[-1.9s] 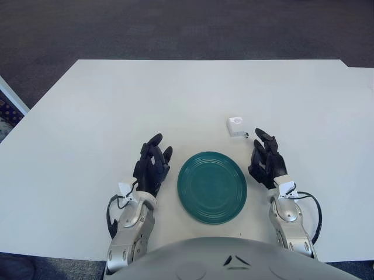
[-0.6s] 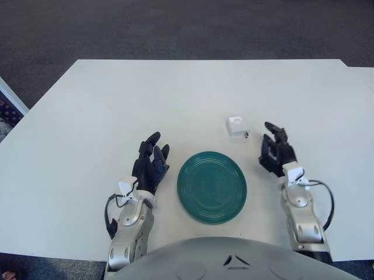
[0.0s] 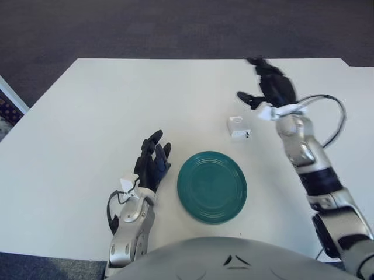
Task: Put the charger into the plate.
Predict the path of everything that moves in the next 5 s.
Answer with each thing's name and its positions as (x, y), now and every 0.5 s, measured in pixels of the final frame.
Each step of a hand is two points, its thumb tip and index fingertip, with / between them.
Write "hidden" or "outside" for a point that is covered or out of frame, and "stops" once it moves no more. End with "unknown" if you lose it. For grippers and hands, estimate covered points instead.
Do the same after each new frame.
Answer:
white charger: (237, 127) (237, 127) hidden hidden hidden (237, 127) (241, 124) (244, 123) (247, 122) (250, 122) (254, 122)
left robot hand: (158, 145)/(161, 131) (161, 146)/(163, 132) (161, 146)/(164, 132) (162, 146)/(165, 133) (162, 146)/(165, 133) (162, 146)/(165, 133) (162, 146)/(166, 132) (163, 145)/(167, 131) (163, 144)/(170, 131) stops
right robot hand: (238, 94)/(248, 59) (222, 117)/(223, 87) (218, 125)/(218, 95) (216, 131)/(216, 102) (220, 135)/(220, 108) (223, 136)/(224, 110) (226, 132)/(227, 108) (228, 129)/(231, 110) (230, 129)/(236, 117) (232, 129)/(240, 122) (235, 128)/(244, 123)

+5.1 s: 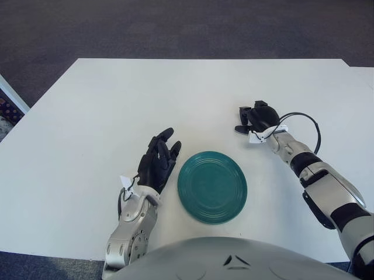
white charger: (254, 123) (254, 123) (255, 118) (257, 108) (253, 111) (240, 126) (227, 140) (220, 151) (219, 159) (219, 167) (217, 174)
right robot hand: (236, 128)/(244, 124) (236, 129)/(244, 124) (235, 126)/(243, 120) (237, 118)/(244, 110) (233, 123)/(239, 114) (222, 144)/(226, 132) (211, 166)/(212, 149) (203, 181)/(205, 163) (204, 188)/(206, 171) (206, 193)/(207, 177) (205, 201)/(206, 185)

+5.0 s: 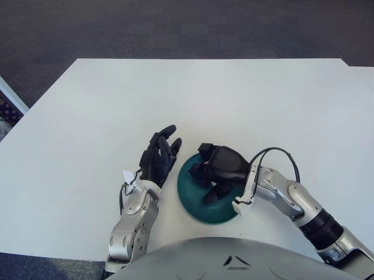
left robot hand: (162, 138)/(175, 127) (162, 138)/(176, 126) (161, 136)/(174, 124) (154, 130)/(165, 119) (152, 132)/(162, 121) (151, 134)/(159, 122) (153, 139)/(160, 126) (157, 145)/(160, 129) (155, 149)/(160, 133) (151, 148)/(158, 134) (149, 150)/(157, 134)
right robot hand: (205, 201)/(206, 185) (205, 203)/(200, 183) (208, 201)/(186, 172) (213, 201)/(181, 162) (212, 186)/(182, 144) (212, 172)/(184, 127) (228, 145)/(206, 106) (253, 135)/(244, 114) (263, 140)/(257, 124) (262, 145)/(254, 125) (260, 148)/(252, 125)

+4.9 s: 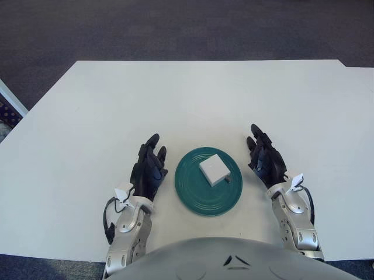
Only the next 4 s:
left robot hand: (150, 149)/(158, 135) (148, 152)/(156, 133) (147, 152)/(146, 127) (146, 146)/(143, 123) (146, 151)/(143, 127) (155, 155)/(151, 133) (157, 154)/(153, 133) stops
right robot hand: (261, 147)/(252, 125) (257, 150)/(249, 125) (255, 142)/(254, 115) (261, 138)/(264, 114) (260, 138)/(262, 114) (255, 148)/(255, 122) (255, 150)/(254, 125) stops

